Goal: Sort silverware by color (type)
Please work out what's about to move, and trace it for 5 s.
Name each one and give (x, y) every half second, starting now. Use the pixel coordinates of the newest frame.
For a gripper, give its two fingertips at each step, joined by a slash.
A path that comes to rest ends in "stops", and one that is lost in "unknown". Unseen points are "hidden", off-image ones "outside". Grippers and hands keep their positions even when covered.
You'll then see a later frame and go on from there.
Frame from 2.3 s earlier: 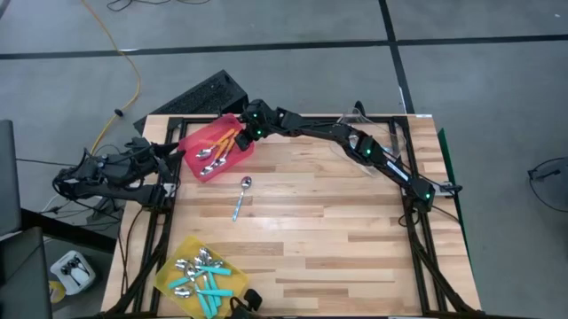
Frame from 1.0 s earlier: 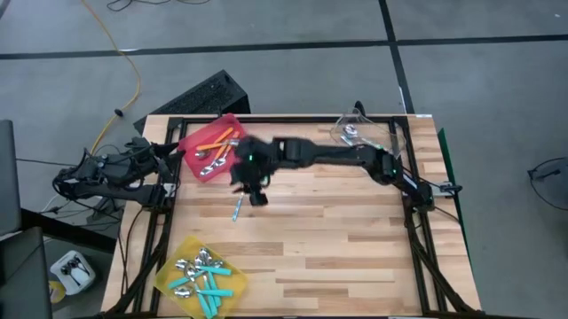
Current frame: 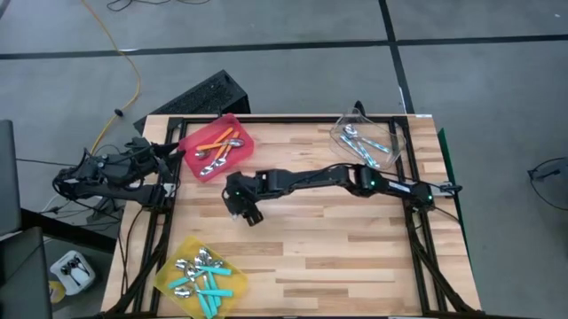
spoon with blue patterned handle: (241, 196) (242, 196) (242, 197) (245, 198) (252, 200) (258, 201) (259, 203) stops
robot's right gripper: (235, 210)/(229, 197) (228, 198)/(226, 184) (235, 198)/(236, 184) (248, 207)/(248, 193) (254, 219)/(254, 205) (255, 224)/(255, 210) (252, 217)/(257, 203) (259, 202)/(266, 189) (256, 199)/(263, 187) (262, 204)/(269, 192) (261, 206)/(267, 197)

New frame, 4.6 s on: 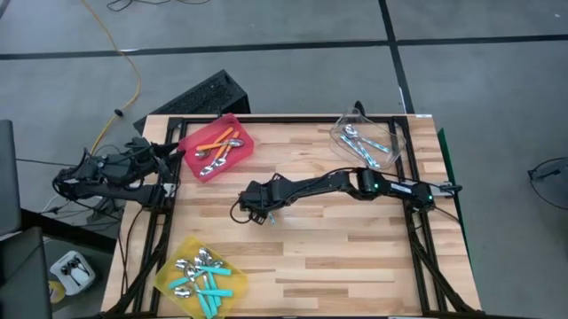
spoon with blue patterned handle: (262, 202) (264, 202) (265, 202) (259, 203) (242, 213) (233, 221) (229, 222) (239, 236) (255, 248) (298, 250) (303, 253)
robot's right gripper: (262, 205)/(269, 194) (262, 205)/(267, 198) (262, 204)/(262, 203) (256, 205)/(256, 204) (237, 213)/(238, 212) (225, 221)/(226, 220) (221, 222)/(222, 221) (224, 228)/(224, 227) (248, 249)/(248, 248) (298, 239)/(299, 237) (307, 251)/(307, 250)

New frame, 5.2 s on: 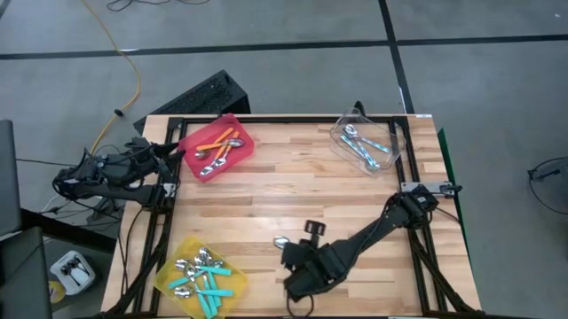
spoon with blue patterned handle: (302, 255) (289, 247) (280, 245) (292, 207) (304, 169) (322, 139) (344, 122) (354, 117) (358, 117) stops
robot's right gripper: (298, 246)/(298, 245) (284, 241)/(283, 240) (274, 246)/(274, 245) (294, 210)/(294, 209) (303, 168)/(303, 167) (317, 131)/(318, 130) (342, 117)/(342, 116) (348, 115)/(349, 115) (356, 113)/(357, 113) (358, 117)/(359, 116) (354, 123)/(355, 122)

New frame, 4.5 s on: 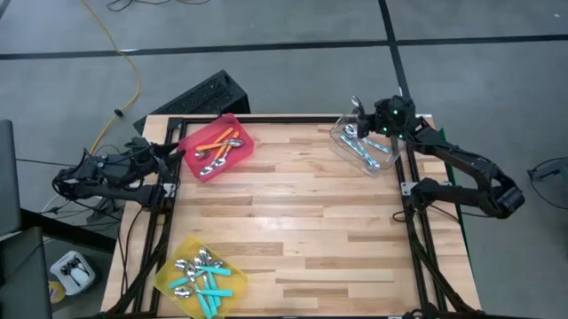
spoon with blue patterned handle: (362, 117) (361, 119) (360, 122) (364, 128) (364, 133) (364, 138) (363, 141) stops
robot's right gripper: (358, 117)/(359, 116) (354, 123)/(355, 122) (354, 123)/(355, 122) (361, 127)/(361, 126) (360, 131)/(361, 131) (360, 138)/(360, 137) (360, 139)/(360, 138) (362, 138)/(362, 137) stops

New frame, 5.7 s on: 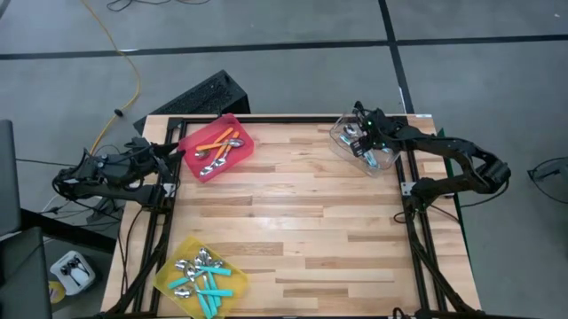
robot's right gripper: (360, 142)/(367, 139) (360, 140)/(366, 138) (360, 140)/(366, 138) (359, 140)/(365, 137) (359, 140)/(365, 137) (341, 137)/(346, 134) (326, 134)/(330, 130) (311, 136)/(311, 132) (323, 144)/(319, 139) (343, 149)/(341, 142) (317, 165)/(317, 157)

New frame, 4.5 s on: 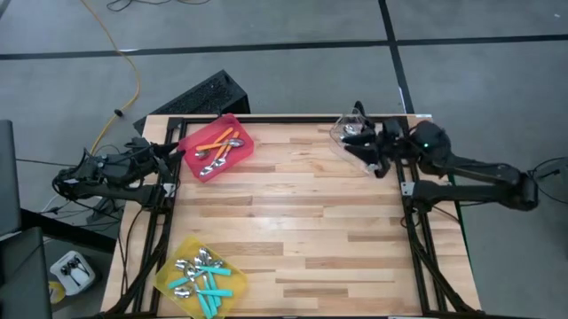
robot's left gripper: (179, 144)/(185, 151) (179, 145)/(185, 150) (206, 159)/(211, 165) (213, 164)/(217, 171) (216, 173)/(219, 182) (222, 188)/(222, 198) (222, 187)/(222, 197) (222, 184)/(222, 193) (221, 184)/(221, 194) (222, 186)/(222, 197) (223, 190)/(222, 201)
robot's right gripper: (343, 149)/(341, 142) (317, 165)/(317, 157) (310, 164)/(308, 156) (346, 160)/(344, 153) (347, 165)/(345, 159) (342, 192)/(339, 185) (363, 153)/(358, 147) (366, 145)/(361, 140) (360, 163)/(359, 157) (365, 166)/(364, 160) (357, 174)/(358, 168)

